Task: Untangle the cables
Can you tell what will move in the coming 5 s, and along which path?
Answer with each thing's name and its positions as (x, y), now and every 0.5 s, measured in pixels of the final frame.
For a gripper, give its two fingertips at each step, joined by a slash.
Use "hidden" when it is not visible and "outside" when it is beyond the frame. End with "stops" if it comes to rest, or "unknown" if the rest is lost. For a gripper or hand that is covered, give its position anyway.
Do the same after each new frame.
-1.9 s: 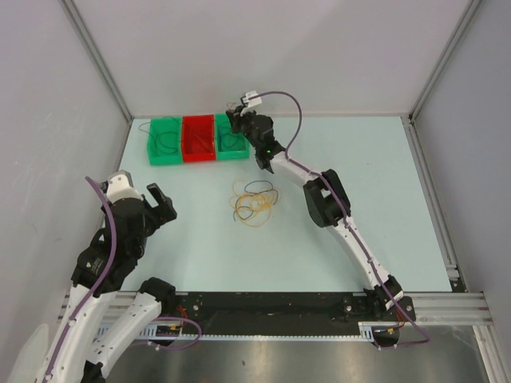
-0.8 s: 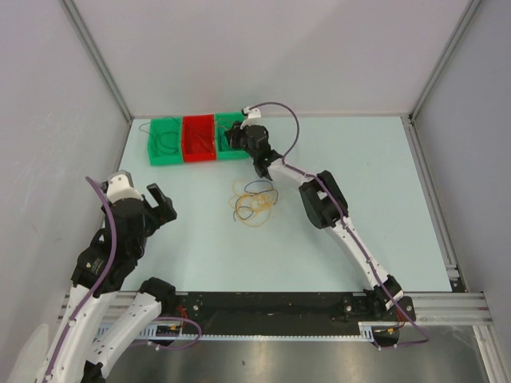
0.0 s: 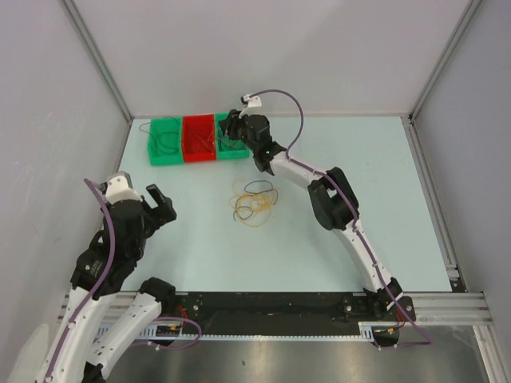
thin brown cable: (224, 139) (224, 139) (224, 139) (224, 139) (224, 139) (224, 139) (225, 139) (232, 136) stops
robot's right gripper: (220, 122)/(228, 122) (207, 126)/(213, 126) (213, 129)/(217, 131) (209, 133)/(214, 135) (208, 139)/(213, 141) (206, 136)/(211, 139) (209, 138)/(209, 138) (226, 132)/(226, 132) (226, 135)/(226, 135) (225, 144)/(230, 145) (227, 145)/(236, 146)

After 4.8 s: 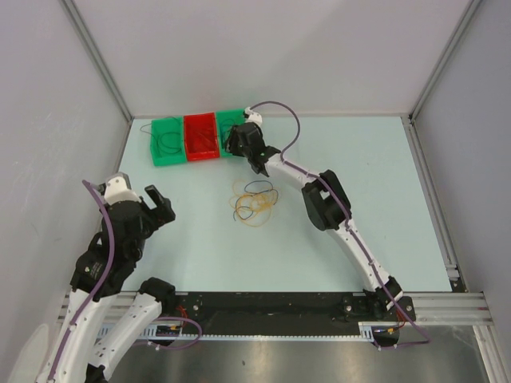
dark blue cable: (254, 199) (254, 199) (254, 199) (254, 199) (254, 199) (254, 199) (254, 199) (254, 198) (253, 197) (244, 187) (243, 188)
yellow cable: (252, 203) (252, 203) (252, 203) (252, 203) (252, 203) (253, 203) (254, 203) (254, 201) (252, 177) (244, 135) (250, 172)
yellow cable: (258, 203) (258, 203) (258, 203) (258, 203) (258, 203) (258, 203) (258, 203) (258, 202) (255, 187) (248, 154) (254, 185)
robot's left gripper: (139, 211)/(167, 200) (139, 211)/(167, 200) (140, 211)/(168, 200) (179, 206)/(203, 203) (217, 208)/(238, 208) (232, 203)/(246, 203) (237, 204)/(240, 204) (240, 203)/(240, 203) (243, 164)/(243, 164) (233, 111)/(233, 111) (247, 162)/(247, 162)
robot's right gripper: (226, 145)/(235, 146) (226, 143)/(237, 145) (246, 149)/(258, 151) (283, 169)/(295, 172) (306, 207)/(318, 209) (311, 206)/(320, 210) (308, 207)/(316, 210) (307, 207)/(315, 210) stops

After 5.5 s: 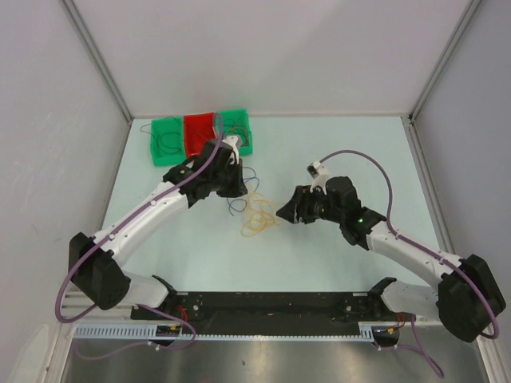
yellow cable: (257, 212) (257, 212) (257, 212) (257, 213) (257, 223) (257, 230) stops
yellow cable: (259, 219) (259, 219) (258, 219) (258, 220) (261, 232) (263, 239) stops
robot's left gripper: (246, 192)/(246, 192) (246, 191)/(246, 191) (245, 190)/(245, 190) (244, 189)/(244, 189) (226, 182)/(249, 182) (210, 179)/(234, 178) (210, 210)/(233, 207) (229, 229)/(246, 217) (243, 227)/(256, 211) (247, 231)/(260, 216) (255, 224)/(261, 216)
robot's right gripper: (277, 213)/(287, 211) (259, 224)/(269, 220) (254, 223)/(258, 221) (254, 219)/(254, 219) (245, 190)/(245, 190) (244, 141)/(244, 141) (268, 180)/(274, 178) (291, 213)/(298, 212) (297, 216)/(305, 216) stops

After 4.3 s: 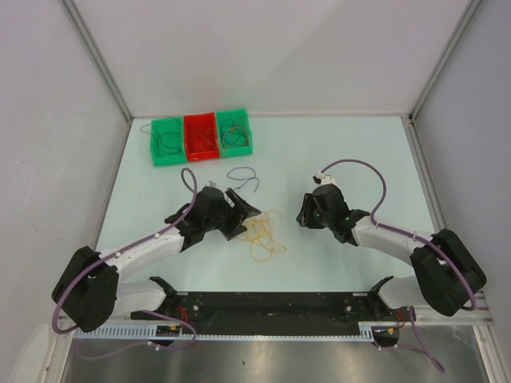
yellow cable: (257, 229) (257, 229) (257, 229) (257, 227) (261, 219) (262, 197) (262, 173) (265, 156) (267, 148) (261, 146) (236, 125)
yellow cable: (263, 238) (263, 238) (263, 238) (263, 236) (262, 230) (262, 231) (261, 234) (262, 223) (271, 205) (266, 219) (261, 223)
robot's left gripper: (247, 228)/(259, 212) (249, 230)/(261, 217) (257, 220)/(261, 216) (260, 219)/(260, 219) (270, 181)/(270, 181) (280, 117)/(280, 117) (267, 74)/(267, 74) (279, 98)/(279, 98) (276, 98)/(276, 98) (274, 101)/(274, 101) (218, 46)/(218, 46)
robot's right gripper: (298, 218)/(305, 218) (295, 216)/(302, 217) (295, 216)/(301, 217) (295, 217)/(301, 217) (295, 217)/(302, 217) (296, 216)/(302, 217) (296, 216)/(302, 217) (281, 207)/(292, 202) (258, 187)/(272, 182) (249, 184)/(263, 181) (246, 206)/(256, 203)

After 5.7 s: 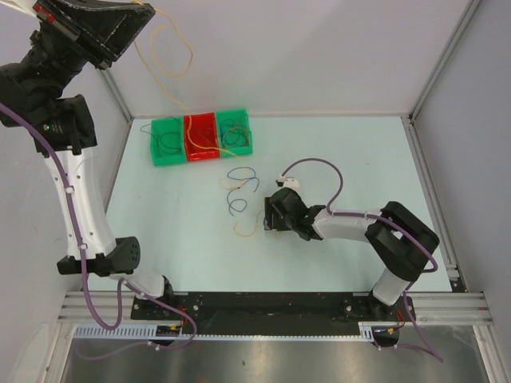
yellow cable: (190, 97) (190, 102) (193, 97) (184, 81) (160, 78) (151, 78) (137, 76) (135, 73) (141, 73) (141, 72) (154, 79)
robot's left gripper: (150, 6)/(150, 6) (160, 18)/(160, 18) (168, 18)/(168, 18) outside outside outside outside outside outside outside outside
robot's right gripper: (266, 221)/(283, 221) (279, 206)/(298, 204) (280, 208)/(298, 205) (289, 219)/(306, 217) (296, 216)/(312, 216) (294, 214)/(308, 214) stops

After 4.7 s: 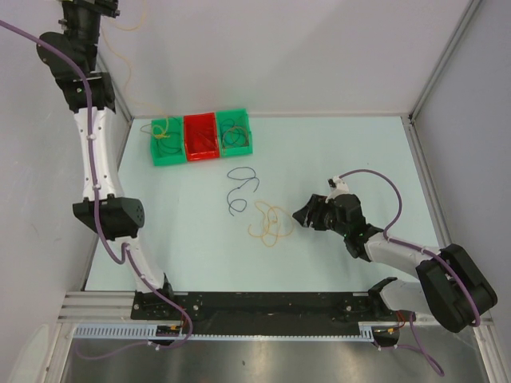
yellow cable: (138, 72) (164, 84) (164, 79) (192, 98) (194, 119) (195, 126) (200, 134) (200, 139) (200, 138) (198, 138) (204, 137)
robot's left gripper: outside outside outside (183, 31)/(183, 31) (193, 79)/(193, 79) (200, 93)/(200, 93) (217, 116)/(217, 116) (206, 132)/(206, 132) (199, 131)/(199, 131) (189, 127)/(189, 127) (214, 130)/(214, 130)

